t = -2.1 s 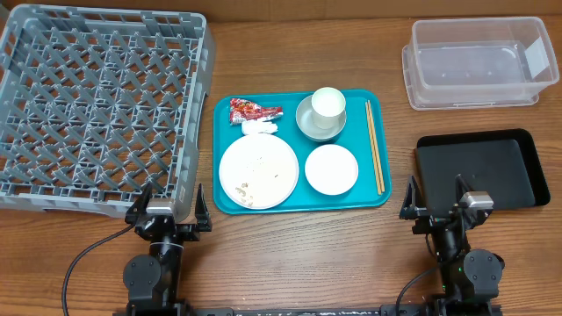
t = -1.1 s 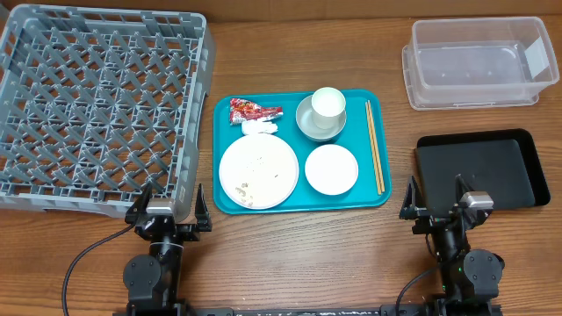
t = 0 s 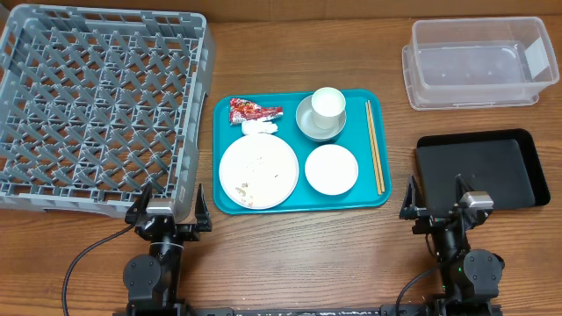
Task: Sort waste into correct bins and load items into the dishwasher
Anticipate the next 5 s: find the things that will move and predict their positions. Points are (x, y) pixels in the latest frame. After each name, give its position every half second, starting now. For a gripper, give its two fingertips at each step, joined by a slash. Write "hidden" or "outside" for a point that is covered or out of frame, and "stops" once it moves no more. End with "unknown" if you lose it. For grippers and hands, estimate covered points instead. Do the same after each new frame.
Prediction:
robot's left gripper: (152, 186)/(199, 185) (204, 180)/(220, 198) (188, 177)/(219, 181) (208, 139)/(245, 132) (215, 142)/(262, 138) (257, 154)/(289, 153) (264, 141)/(284, 140) (251, 123)/(270, 123) (210, 113)/(256, 109) (166, 111)/(211, 97) (107, 132)/(143, 101)

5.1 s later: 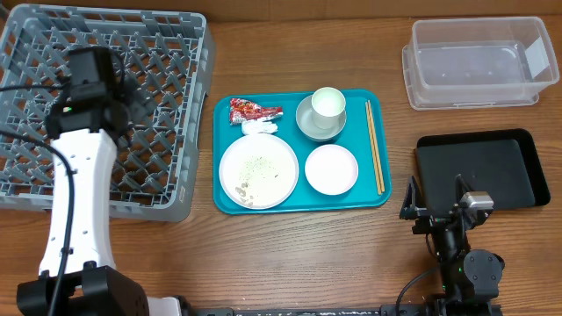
robot's left gripper: (102, 136)/(137, 104) (94, 144)/(127, 109) stops
robot's right gripper: (410, 178)/(456, 177) (417, 173)/(465, 172) (426, 209)/(429, 175) (397, 121)/(418, 114) (243, 107)/(286, 96) (231, 118)/(261, 110) (245, 126)/(275, 122) (247, 123)/(275, 123) (245, 130)/(273, 130) (263, 128)/(263, 128) (260, 91)/(260, 91)

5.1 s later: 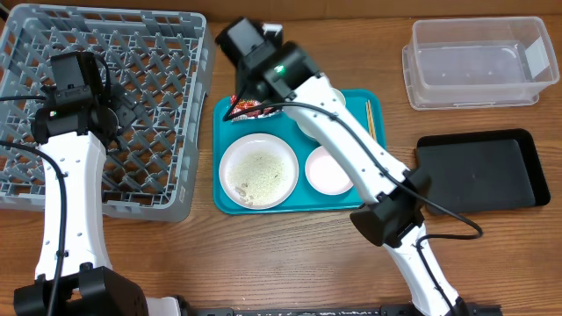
crumpled white napkin: hidden hidden (482, 56) hidden (493, 85) stops
red snack wrapper: (255, 108) (255, 108) (255, 108) (255, 108) (255, 108) (255, 108) (255, 108) (255, 108) (254, 108) (257, 102) (302, 33)
robot's right gripper: (266, 82)/(266, 82) (427, 18)/(427, 18) (453, 22)/(493, 43) (363, 45)/(397, 55) (252, 76)/(292, 92) (250, 99)/(278, 123) (253, 93)/(275, 117) (258, 97)/(278, 121) (257, 93)/(276, 116) (267, 111)/(267, 111) (320, 30)/(320, 30)

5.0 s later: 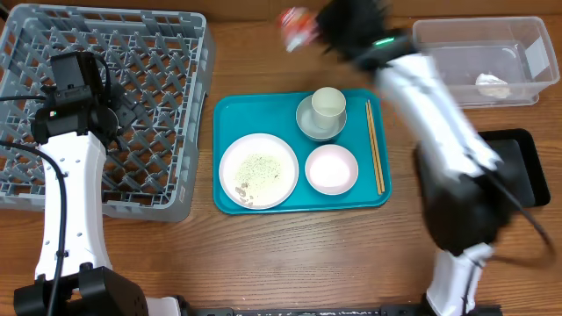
red snack wrapper: (305, 28) (451, 20) (443, 67) stops
robot's left gripper: (94, 144)/(127, 109) (94, 144)/(127, 109) (94, 144)/(127, 109) (94, 144)/(127, 109) (94, 144)/(127, 109) (94, 144)/(127, 109) (137, 150)/(165, 114) (247, 170)/(283, 148) (316, 182)/(361, 196) (339, 168)/(377, 189) (344, 185)/(363, 193)
robot's right gripper: (334, 18)/(334, 18) (481, 20)/(481, 20) (474, 28)/(497, 56) (466, 21)/(500, 54) (440, 90)/(481, 123) (536, 109)/outside (549, 112)/outside stops

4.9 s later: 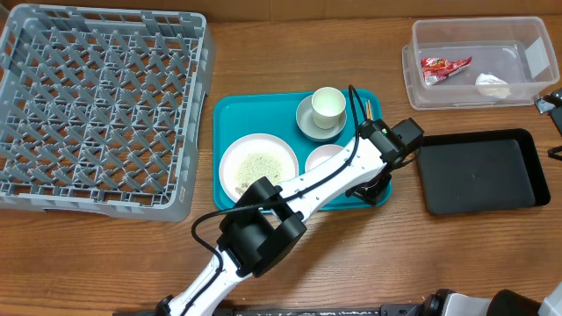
small pale pink bowl: (331, 169) (331, 169) (326, 143) (303, 111) (209, 61) (143, 40) (128, 45) (130, 53) (119, 64) (119, 74) (119, 78)
robot's left gripper: (343, 186)/(364, 196) (350, 185)/(355, 187) (357, 181)/(357, 181) (308, 87)/(308, 87) (190, 36)/(190, 36) (129, 36)/(129, 36) (130, 48)/(130, 48) (134, 55)/(134, 55) (99, 59)/(97, 52) (60, 15)/(60, 15) (136, 55)/(136, 55)

